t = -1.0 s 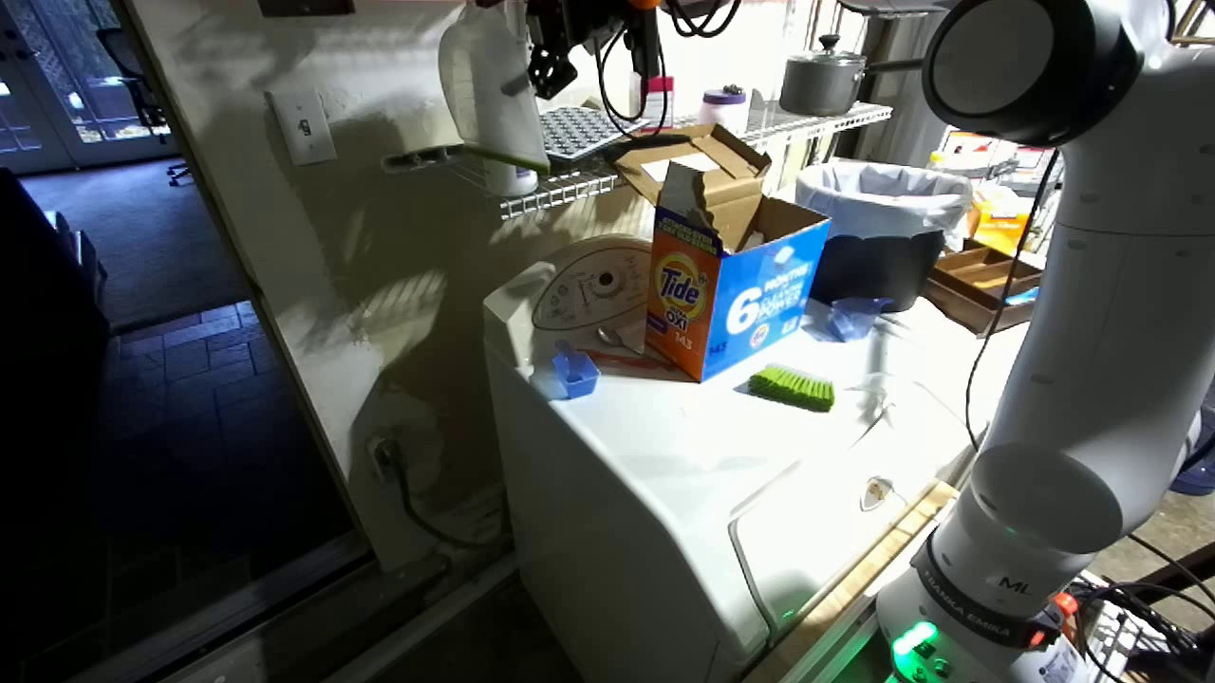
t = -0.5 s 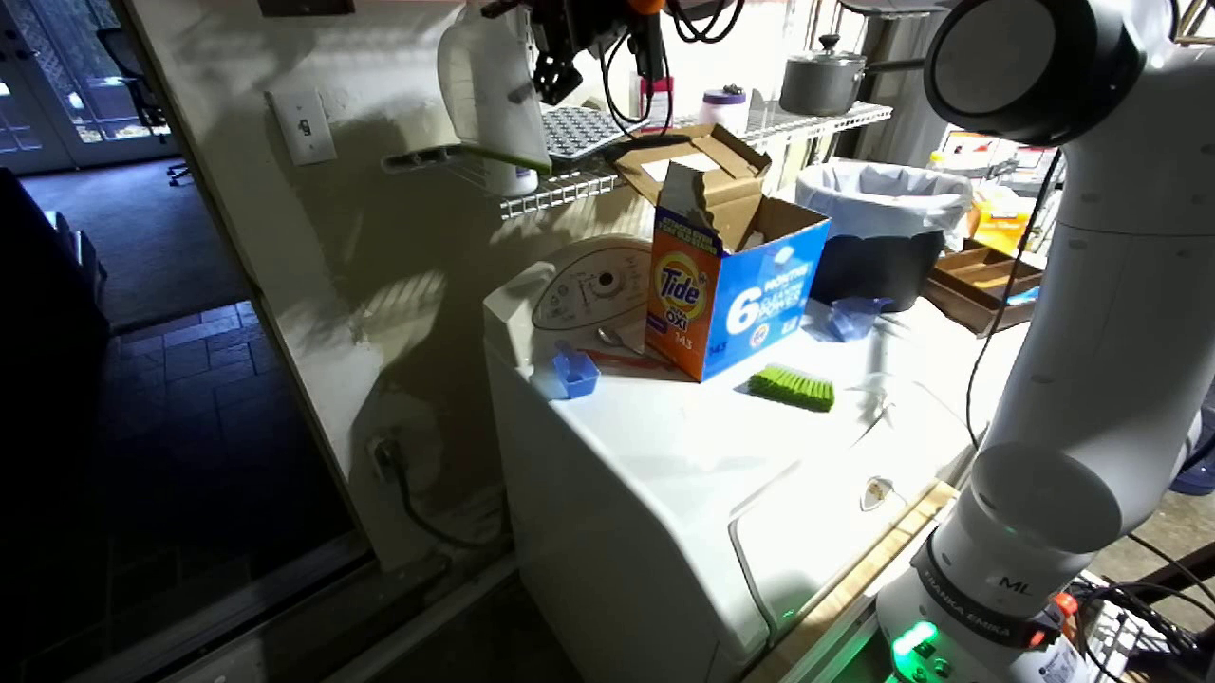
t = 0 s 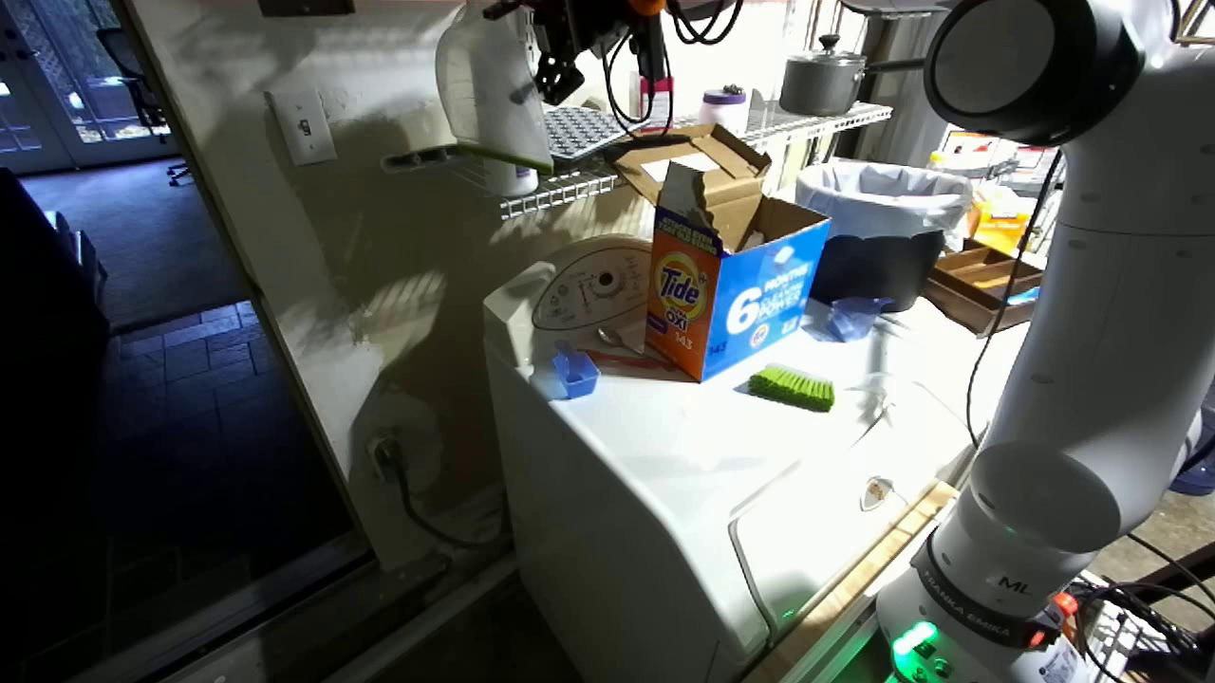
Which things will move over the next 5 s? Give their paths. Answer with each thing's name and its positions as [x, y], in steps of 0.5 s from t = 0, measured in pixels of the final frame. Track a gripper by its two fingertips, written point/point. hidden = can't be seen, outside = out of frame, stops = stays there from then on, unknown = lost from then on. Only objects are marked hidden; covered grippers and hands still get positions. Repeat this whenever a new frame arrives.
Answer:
gripper: [513, 97]/[487, 19] [513, 97]/[487, 21] [513, 102]/[487, 28] [514, 105]/[487, 32] [518, 104]/[492, 33] [521, 104]/[495, 34] [511, 88]/[494, 43] [500, 58]/[493, 39] [499, 52]/[494, 38] stops

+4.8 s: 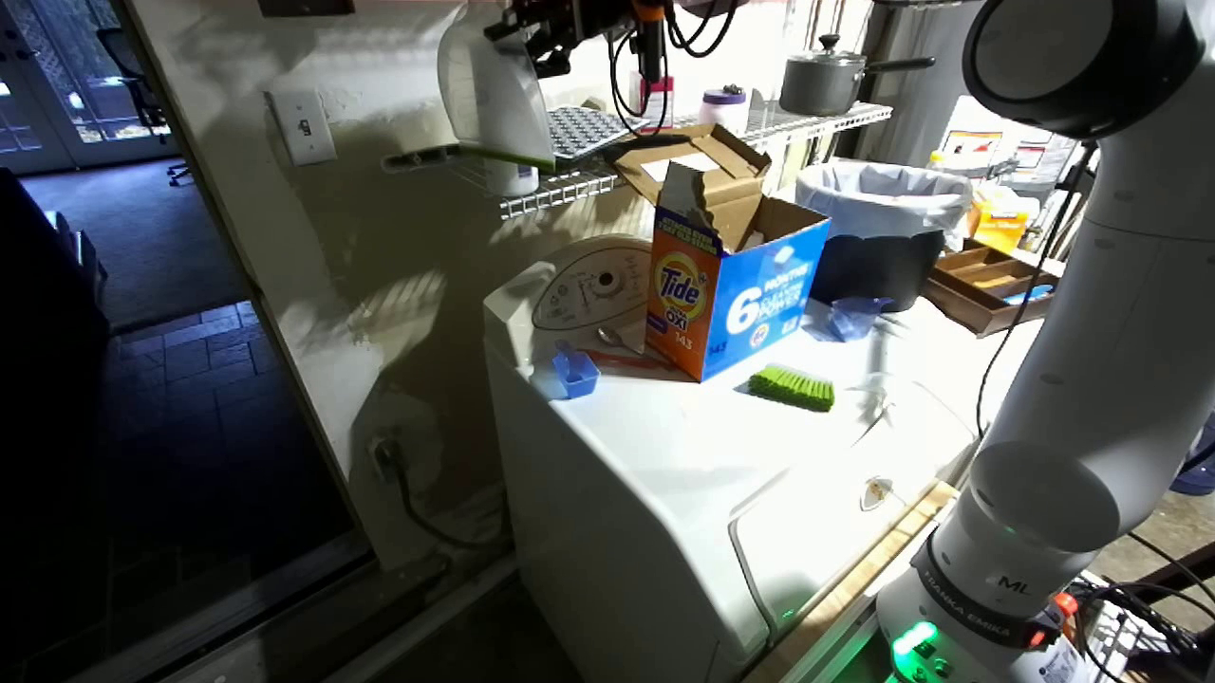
gripper: [491, 52]/[486, 38] [490, 52]/[486, 38] [497, 68]/[487, 34] [514, 83]/[493, 15] [518, 86]/[497, 18] [527, 90]/[503, 24] [539, 92]/[513, 30] [553, 95]/[524, 38] [562, 77]/[534, 19] [581, 48]/outside outside

